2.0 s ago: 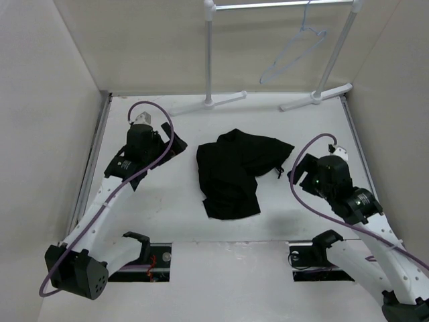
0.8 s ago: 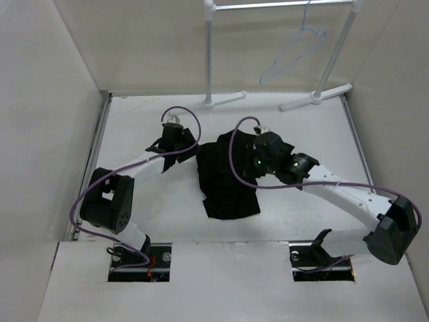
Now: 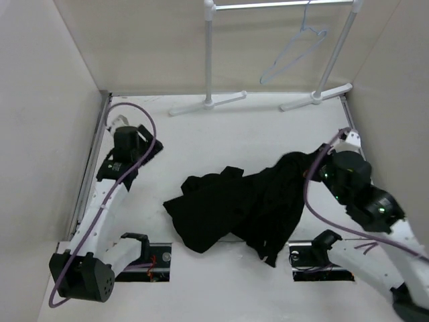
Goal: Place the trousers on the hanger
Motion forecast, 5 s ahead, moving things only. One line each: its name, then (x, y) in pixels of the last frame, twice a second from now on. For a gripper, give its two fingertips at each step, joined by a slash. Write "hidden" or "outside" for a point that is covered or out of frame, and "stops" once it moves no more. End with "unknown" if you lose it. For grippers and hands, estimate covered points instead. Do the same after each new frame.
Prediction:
black trousers: (247, 205) (255, 198) (249, 192) (226, 171) (224, 159) (230, 156) (230, 156) (230, 156) (232, 154) (233, 157) (207, 166)
robot's left gripper: (148, 155)/(161, 145) (183, 200)/(199, 198) (187, 188)/(188, 188) (134, 138)/(135, 137) (148, 95)/(153, 93) (136, 146)/(153, 139) (150, 144)/(155, 139) (145, 154)/(156, 142) (181, 173)/(200, 166) (184, 170)/(185, 169) (158, 155)/(160, 154)
robot's right gripper: (301, 157)/(301, 157) (315, 161)/(316, 162) (305, 157)/(306, 158) (308, 160)/(309, 161) (304, 145)/(304, 145) (303, 134)/(308, 138) (302, 163)/(313, 174) (260, 172)/(276, 176) (275, 170)/(276, 170) (343, 130)/(349, 138) (316, 167)/(323, 175)

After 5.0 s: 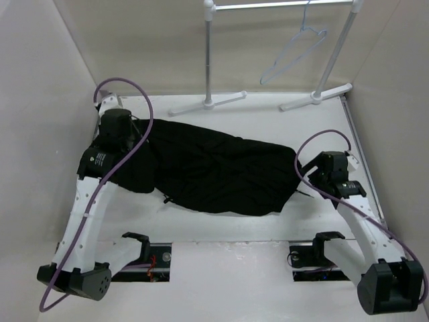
black trousers: (204, 166) (206, 166) (215, 164) (222, 163) (222, 163) (223, 164) (227, 165) (227, 165) (227, 165) (224, 163) (224, 163)
robot's left gripper: (137, 138)/(141, 136) (134, 176)/(136, 175) (138, 173)/(140, 172) (145, 168)/(149, 166) (122, 150)/(137, 138) (133, 147)/(141, 140) (125, 142)/(136, 130) (137, 198)/(149, 188) (143, 204)/(145, 203) (115, 146)/(117, 145) (108, 173)/(116, 165)
robot's right gripper: (304, 169)/(317, 185) (296, 161)/(307, 176) (315, 148)/(315, 148) (319, 134)/(325, 145) (317, 166)/(324, 179) (324, 172)/(324, 172) (332, 176)/(338, 193) (293, 172)/(304, 183) (281, 177)/(293, 186) (281, 175)/(294, 186) (287, 181)/(288, 182)

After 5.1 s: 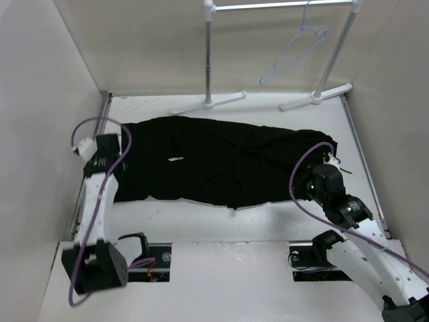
black trousers: (224, 163) (224, 163) (224, 163) (224, 162) (221, 159) (218, 151) (225, 144) (226, 144) (225, 145) (225, 147) (227, 151)
robot's left gripper: (109, 180)/(116, 171) (115, 218)/(118, 204) (115, 198)/(115, 197) (110, 187)/(110, 186) (82, 182)/(82, 181) (96, 125)/(97, 124) (111, 114)/(114, 111) (144, 126)/(153, 119) (125, 148)/(131, 139) (103, 168)/(107, 158) (125, 174)/(131, 158)
robot's right gripper: (286, 182)/(287, 182) (278, 182)/(290, 190) (319, 181)/(325, 195) (323, 186)/(323, 186) (331, 191)/(331, 191) (335, 146)/(335, 146) (322, 128)/(329, 138) (324, 147)/(331, 157) (326, 157)/(328, 160) (335, 166)/(336, 168) (333, 166)/(334, 169)

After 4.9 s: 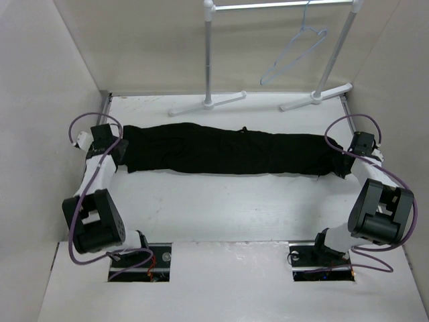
black trousers: (227, 151) (227, 151) (219, 153) (218, 164) (218, 170) (218, 170) (268, 167) (258, 169) (223, 172) stops
robot's left gripper: (116, 163)/(123, 148) (134, 167)/(135, 158) (114, 168)/(114, 166) (108, 189)/(109, 183) (119, 166)/(125, 151) (146, 167)/(156, 154) (171, 161)/(184, 152) (149, 164)/(161, 152) (131, 172)/(141, 158) (189, 161)/(203, 154) (228, 135)/(244, 136)
robot's right gripper: (334, 166)/(335, 168) (332, 165)/(333, 167) (328, 167)/(329, 169) (330, 180)/(331, 182) (334, 170)/(340, 189) (334, 173)/(334, 175) (383, 126)/(384, 129) (274, 122)/(276, 123) (177, 177)/(197, 178) (257, 160)/(264, 163) (272, 181)/(285, 187)

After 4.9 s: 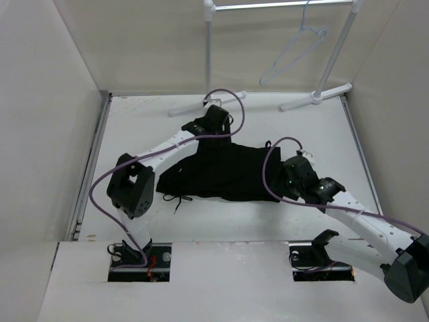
black trousers: (223, 172) (223, 172) (226, 175) (225, 174) (224, 172) (223, 172) (220, 175) (218, 176) (218, 176) (213, 175) (212, 175)
robot's left gripper: (210, 141)/(227, 140) (257, 147)/(272, 151) (269, 159)/(272, 160) (267, 157)/(269, 158) (265, 154)/(266, 154) (254, 155)/(266, 156) (236, 139)/(251, 138) (188, 167)/(199, 160) (191, 165)/(200, 161) (162, 184)/(172, 176) (170, 169)/(179, 164)
robot's right gripper: (268, 184)/(281, 190) (270, 178)/(280, 182) (274, 178)/(274, 179) (268, 184)/(281, 190) (274, 190)/(275, 190) (278, 198)/(285, 202) (264, 173)/(264, 174) (262, 192)/(263, 193) (260, 150)/(261, 151) (251, 149)/(258, 156) (269, 91)/(270, 91)

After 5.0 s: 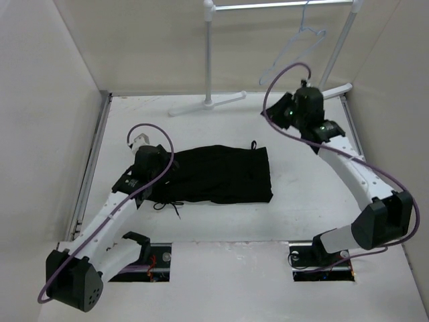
light blue wire hanger: (296, 50) (296, 50) (296, 49) (296, 57) (278, 106) (270, 148) (270, 153) (276, 154) (273, 166) (271, 179) (267, 184)
robot's left gripper: (166, 170)/(176, 163) (176, 171)/(184, 167) (181, 175)/(189, 171) (182, 157)/(195, 151) (211, 119)/(225, 114) (260, 133)/(275, 134) (268, 141)/(277, 142) (279, 137)/(281, 137) (270, 148)/(272, 148) (263, 163)/(264, 162) (259, 169)/(260, 169)
robot's right gripper: (263, 113)/(264, 114) (276, 52)/(287, 62) (270, 62)/(271, 63) (278, 56)/(279, 57) (266, 118)/(267, 118) (263, 168)/(263, 168) (266, 172)/(266, 172) (273, 172)/(273, 172) (279, 170)/(283, 171) (266, 171)/(272, 174) (264, 169)/(274, 175)

